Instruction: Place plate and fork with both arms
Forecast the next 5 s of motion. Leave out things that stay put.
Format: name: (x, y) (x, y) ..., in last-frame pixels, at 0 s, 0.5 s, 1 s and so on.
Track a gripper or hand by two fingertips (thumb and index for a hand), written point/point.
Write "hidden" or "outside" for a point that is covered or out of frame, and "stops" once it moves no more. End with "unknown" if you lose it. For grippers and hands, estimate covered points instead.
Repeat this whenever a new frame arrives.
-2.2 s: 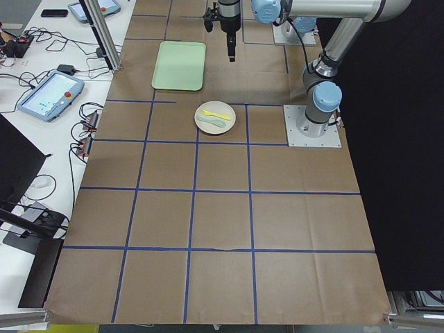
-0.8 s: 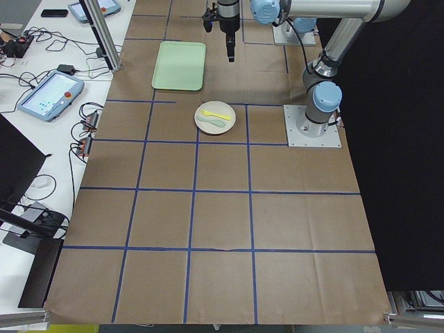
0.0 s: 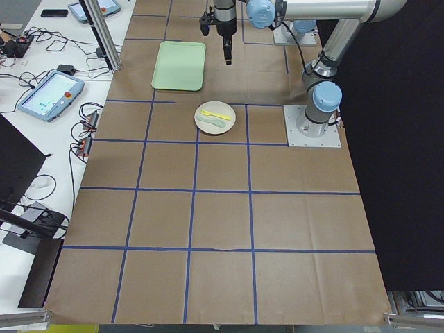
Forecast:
robot's left gripper: (229, 65)/(229, 50) (223, 78)/(222, 63) (214, 98)/(215, 83) (203, 117)/(205, 101) (196, 131)/(199, 115) (203, 137)/(204, 120) (208, 139)/(209, 122) (208, 140)/(210, 124) (209, 136)/(210, 129) stops

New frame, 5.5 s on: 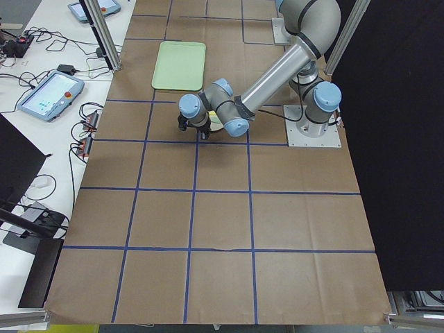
round off-white plate: (215, 114) (208, 102) (201, 89) (192, 76) (181, 65) stops
yellow plastic fork: (216, 112) (208, 99) (201, 86) hidden hidden hidden hidden hidden hidden hidden (178, 65)
pale green spoon: (211, 119) (204, 105) (197, 92) hidden hidden hidden hidden hidden hidden hidden (176, 69)
human hand: outside outside outside outside outside outside (47, 11)/(52, 4) (55, 11)/(61, 7) outside outside outside
robot's left gripper: (210, 132)/(210, 131) (205, 125)/(205, 125) (198, 110)/(198, 109) (186, 90)/(186, 89) (177, 80)/(178, 79) (175, 77)/(175, 77) (176, 77)/(176, 76) (177, 77)/(177, 77) (177, 78)/(177, 77) (175, 79)/(177, 71) (181, 67)/(184, 52)

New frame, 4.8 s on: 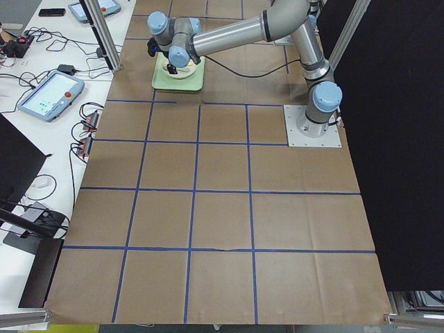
robot's left gripper: (175, 74)/(178, 59) (196, 53)/(199, 38) (216, 40)/(220, 25) (232, 46)/(236, 32) (234, 51)/(237, 38) (235, 54)/(238, 40) (230, 53)/(233, 40) stops
robot's right gripper: outside outside outside (195, 1)/outside (183, 23)/(185, 13) (177, 43)/(179, 33) (176, 50)/(177, 45) (176, 54)/(177, 50) (176, 60)/(176, 56) (177, 65)/(178, 60) (178, 67)/(178, 62)

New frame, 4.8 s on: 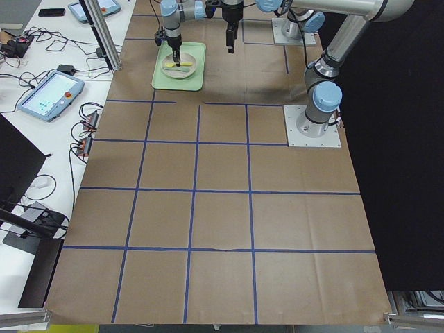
yellow plastic fork: (178, 65) (178, 63) (177, 61) (176, 60) (180, 50) (184, 42) (182, 48) stops
robot's right gripper: (178, 66)/(178, 62) (178, 66)/(178, 63) (177, 65)/(178, 63) (176, 62)/(176, 60) (178, 53)/(178, 51) (183, 44)/(183, 42) (182, 49)/(182, 48) (180, 49)/(181, 47) (180, 46)/(181, 39) (187, 28)/(188, 18) (204, 6)/outside

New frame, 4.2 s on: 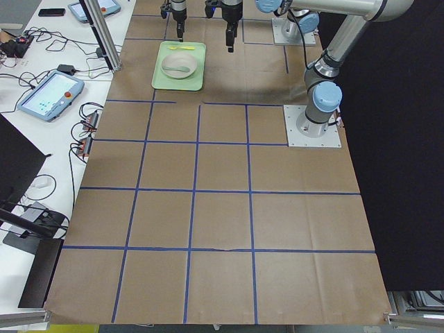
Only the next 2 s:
robot's right gripper: (182, 39)/(183, 29) (194, 16)/(194, 6) outside outside outside

